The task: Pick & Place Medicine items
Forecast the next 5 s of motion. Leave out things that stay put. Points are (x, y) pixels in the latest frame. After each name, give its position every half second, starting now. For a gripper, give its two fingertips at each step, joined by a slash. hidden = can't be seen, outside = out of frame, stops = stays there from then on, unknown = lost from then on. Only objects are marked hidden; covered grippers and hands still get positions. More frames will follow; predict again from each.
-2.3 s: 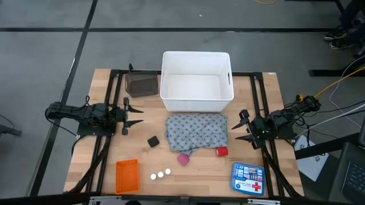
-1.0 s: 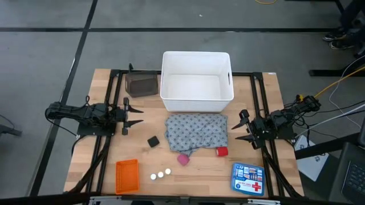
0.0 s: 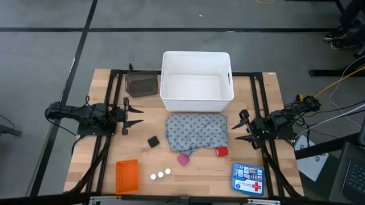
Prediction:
robot's left gripper: (144, 113)/(144, 120) (144, 112)/(144, 120) (144, 115)/(144, 122) (144, 113)/(144, 119) (145, 116)/(143, 123) (145, 123)/(143, 129) (146, 123)/(144, 130) (151, 133)/(149, 140) (155, 150)/(152, 157) (152, 160)/(149, 168) (155, 167)/(152, 174)

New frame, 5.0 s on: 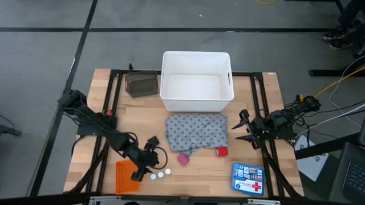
robot's left gripper: (155, 167)/(152, 174) (156, 167)/(155, 174) (152, 168)/(151, 177) (153, 170)/(153, 180) (155, 172)/(154, 183) (153, 170)/(153, 180) (154, 169)/(153, 179) (154, 171)/(153, 178) (152, 174)/(152, 179) (149, 171)/(148, 176) (138, 168)/(138, 173)

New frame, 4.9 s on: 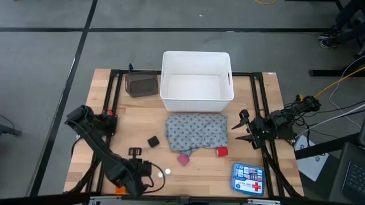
robot's left gripper: (140, 167)/(140, 172) (131, 167)/(131, 172) (131, 166)/(131, 170) (133, 160)/(133, 164) (132, 159)/(133, 163) (132, 158)/(134, 165) (134, 157)/(135, 166) (160, 165)/(160, 175) (161, 166)/(162, 175) (161, 170)/(161, 179) (160, 169)/(161, 179)

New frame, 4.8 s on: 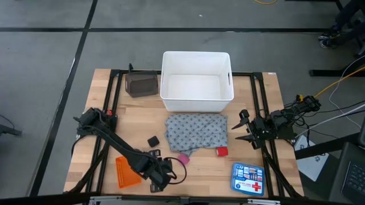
robot's left gripper: (161, 169)/(161, 178) (160, 170)/(161, 180) (160, 170)/(161, 180) (161, 170)/(161, 178) (160, 171)/(160, 177) (158, 172)/(158, 176) (151, 165)/(150, 170) (137, 167)/(138, 172) (125, 167)/(126, 171) (123, 165)/(125, 169) (123, 164)/(125, 168)

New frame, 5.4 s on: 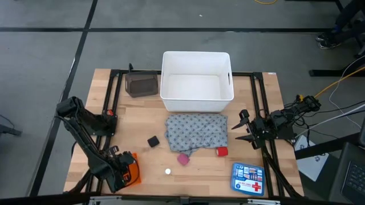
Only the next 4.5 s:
robot's left gripper: (123, 163)/(125, 169) (121, 160)/(124, 166) (134, 159)/(135, 166) (161, 154)/(161, 162) (167, 156)/(167, 164) (168, 165)/(168, 173) (169, 168)/(168, 176) stops

